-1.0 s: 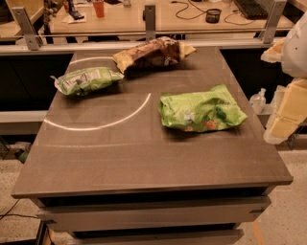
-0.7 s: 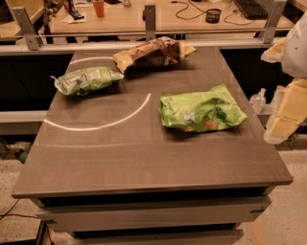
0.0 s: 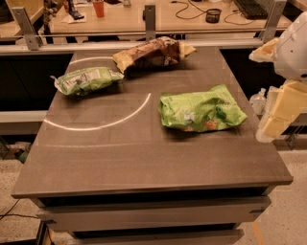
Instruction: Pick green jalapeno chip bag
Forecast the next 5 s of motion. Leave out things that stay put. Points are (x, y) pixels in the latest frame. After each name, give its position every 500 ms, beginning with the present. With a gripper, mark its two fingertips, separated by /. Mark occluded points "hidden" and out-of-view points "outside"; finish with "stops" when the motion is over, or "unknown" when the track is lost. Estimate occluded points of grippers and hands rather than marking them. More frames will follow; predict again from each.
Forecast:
robot gripper with beige fingers: (261, 138)/(251, 57) (253, 141)/(241, 58) (238, 137)/(234, 52) (224, 131)/(229, 44) (210, 125)/(224, 38) (206, 125)/(221, 39) (189, 124)/(203, 43) (166, 123)/(177, 49) (144, 112)/(155, 45) (129, 108)/(138, 46) (118, 110)/(124, 50)

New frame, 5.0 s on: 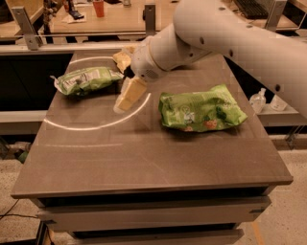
green jalapeno chip bag: (88, 81) (88, 81) (88, 81) (88, 81) (88, 81) (87, 80) (85, 77) (86, 73) (87, 70) (86, 46) (90, 17)
robot gripper with beige fingers: (118, 110)/(124, 50) (104, 108)/(110, 47) (97, 105)/(104, 44) (93, 102)/(103, 40) (93, 97)/(104, 38) (95, 91)/(104, 43) (97, 82)/(98, 63) (99, 77)/(100, 61) (100, 72)/(102, 60) (105, 50)/(109, 38) (115, 24)/(120, 10)

